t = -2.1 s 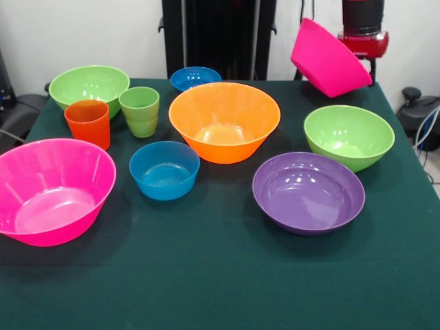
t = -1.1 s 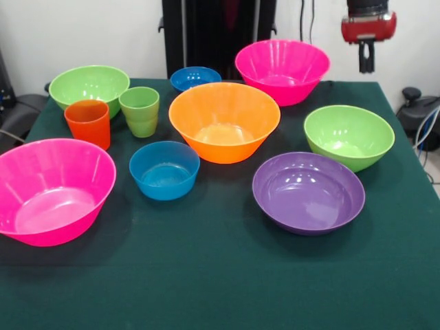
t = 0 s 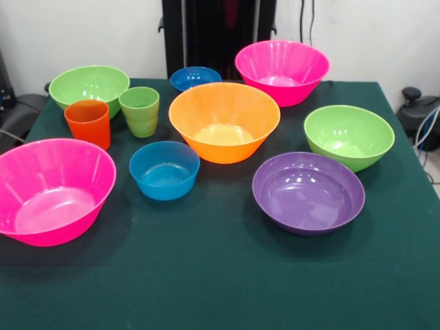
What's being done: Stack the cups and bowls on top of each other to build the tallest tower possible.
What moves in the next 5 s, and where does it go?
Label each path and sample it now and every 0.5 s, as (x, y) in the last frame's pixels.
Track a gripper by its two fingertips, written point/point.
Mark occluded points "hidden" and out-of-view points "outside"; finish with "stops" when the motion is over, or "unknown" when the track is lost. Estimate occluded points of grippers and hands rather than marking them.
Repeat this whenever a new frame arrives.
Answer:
gripper: outside outside (334, 4)/(311, 3) (321, 26)/(298, 25) (325, 43)/(302, 43) (350, 70)/(327, 72) (359, 83)/(336, 86) (351, 88)/(329, 90) (353, 71)/(329, 74) (350, 40)/(325, 43) (345, 36)/(320, 37)

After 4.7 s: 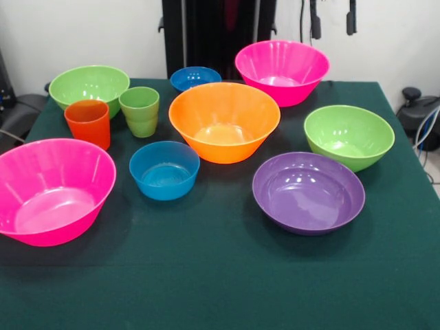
gripper: (349, 35)/(323, 37) (337, 43)/(313, 43) (326, 58)/(304, 58) (326, 75)/(304, 75) (335, 84)/(314, 84) (326, 88)/(312, 87) (315, 90)/(315, 90) (319, 90)/(309, 90) (325, 89)/(305, 88) (323, 84)/(303, 83) (312, 70)/(293, 68)

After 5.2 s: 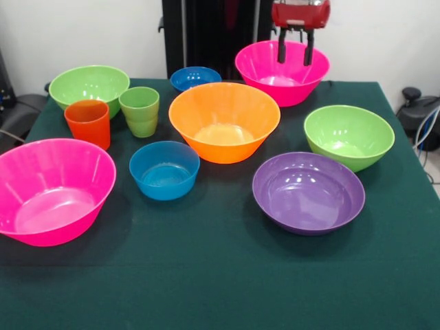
gripper: (307, 66)/(288, 64) (298, 66)/(280, 64) (301, 74)/(283, 71) (309, 71)/(291, 69) (317, 48)/(298, 47) (319, 55)/(301, 54) (319, 62)/(302, 60) (326, 65)/(309, 63) (330, 65)/(312, 63) (328, 67)/(310, 65) (327, 77)/(310, 75)

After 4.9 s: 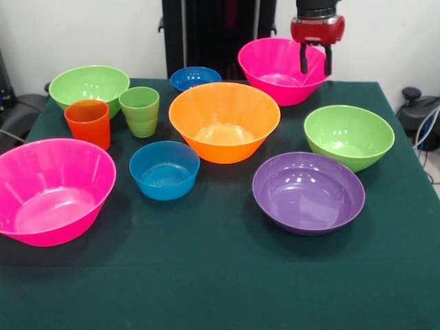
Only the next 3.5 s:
large pink bowl: (285, 71) (293, 66) (299, 65) (302, 72) (306, 76) stops
gripper: (326, 75)/(309, 73) (331, 83)/(314, 81) (336, 86)/(319, 85) (342, 85)/(324, 84) (347, 79)/(328, 80) (350, 77)/(330, 78) (354, 76)/(334, 77) (363, 76)/(343, 77)

